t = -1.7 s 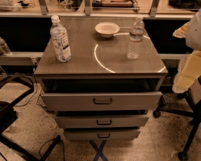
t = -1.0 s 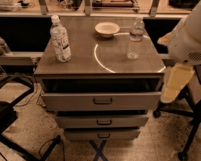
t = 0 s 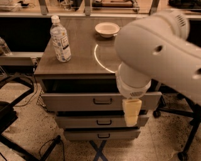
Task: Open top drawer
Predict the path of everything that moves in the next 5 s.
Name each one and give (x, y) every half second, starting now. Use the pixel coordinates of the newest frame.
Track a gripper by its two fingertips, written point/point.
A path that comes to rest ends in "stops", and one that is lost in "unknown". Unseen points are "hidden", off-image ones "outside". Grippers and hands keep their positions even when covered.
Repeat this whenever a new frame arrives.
grey top drawer: (101, 94) (101, 94) (101, 94) (101, 94) (101, 94) (101, 94) (101, 94) (101, 94) (101, 95) (102, 97) (102, 98)
robot gripper with yellow fingers: (131, 125)/(118, 74) (128, 127)/(116, 79) (123, 126)/(114, 81) (119, 125)/(113, 83) (117, 128)/(112, 87) (113, 132)/(110, 91) (109, 134)/(107, 93) (106, 133)/(105, 95) (105, 127)/(105, 97) (104, 121)/(104, 101) (104, 120)/(104, 103)

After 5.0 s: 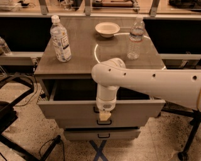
grey top drawer: (102, 98) (102, 99) (102, 100) (102, 100) (102, 103) (102, 103) (102, 104) (102, 105) (102, 107) stops
robot gripper with yellow fingers: (104, 120)/(104, 103) (104, 121)/(105, 105) (105, 122)/(106, 106) (105, 122)/(106, 107) (106, 125)/(107, 111) (107, 127)/(108, 113) (108, 127)/(109, 115) (110, 129)/(111, 118) (116, 136)/(114, 123) (131, 124)/(129, 115) (137, 115)/(136, 109)

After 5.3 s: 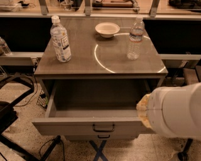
grey top drawer: (102, 107) (102, 107) (102, 107) (102, 107) (102, 107) (102, 107) (102, 107) (102, 111) (102, 114) stops
robot gripper with yellow fingers: (139, 111)/(138, 106) (149, 101)/(148, 96) (153, 97)/(152, 93) (150, 101)/(149, 97) (147, 105)/(147, 101) (144, 108)/(143, 105) (139, 112)/(139, 109) (147, 121)/(146, 117) (150, 131)/(149, 126) (149, 134)/(148, 129) (148, 129)/(146, 124)

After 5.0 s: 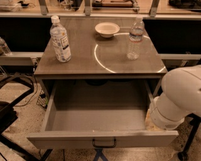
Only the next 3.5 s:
grey top drawer: (102, 115) (102, 115) (102, 115) (102, 115) (102, 115) (102, 116) (103, 120) (103, 123)
robot gripper with yellow fingers: (148, 129)/(146, 124) (148, 111)/(146, 106) (147, 114)/(146, 110) (146, 124)/(144, 120) (145, 127)/(144, 123) (147, 130)/(144, 120) (152, 140)/(143, 111) (155, 146)/(143, 105)

